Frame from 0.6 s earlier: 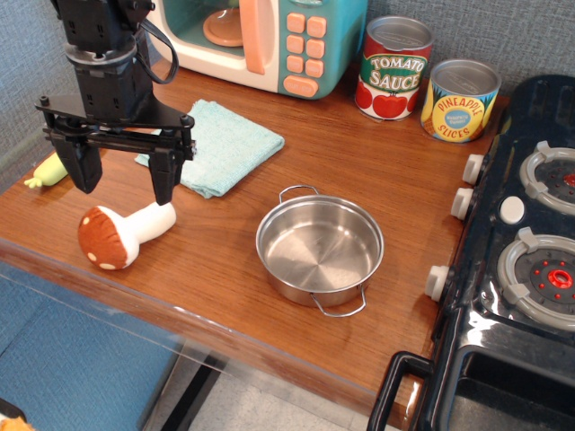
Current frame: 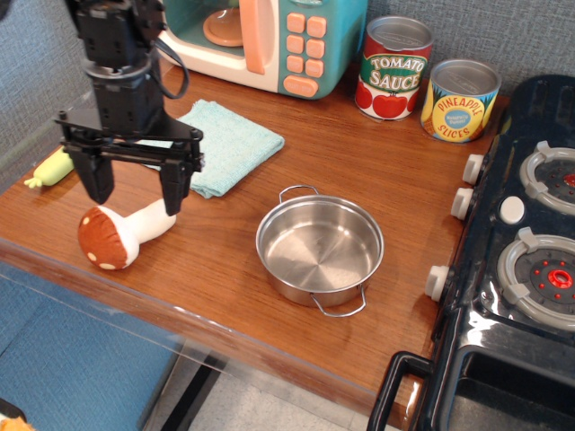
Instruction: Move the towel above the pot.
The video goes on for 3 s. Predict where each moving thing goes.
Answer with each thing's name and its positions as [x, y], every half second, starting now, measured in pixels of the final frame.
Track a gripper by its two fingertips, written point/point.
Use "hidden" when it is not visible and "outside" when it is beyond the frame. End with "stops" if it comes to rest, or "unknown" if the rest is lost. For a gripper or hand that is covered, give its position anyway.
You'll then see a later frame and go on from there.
light blue towel: [211, 148] [211, 148] [211, 148] [219, 146] [263, 151] [341, 166] [361, 170]
black robot gripper: [101, 201]/[172, 214] [125, 169]/[189, 182] [149, 137]/[205, 151] [164, 149]/[220, 158] [211, 160]/[268, 166] [290, 174]/[348, 181] [312, 178]/[371, 183]

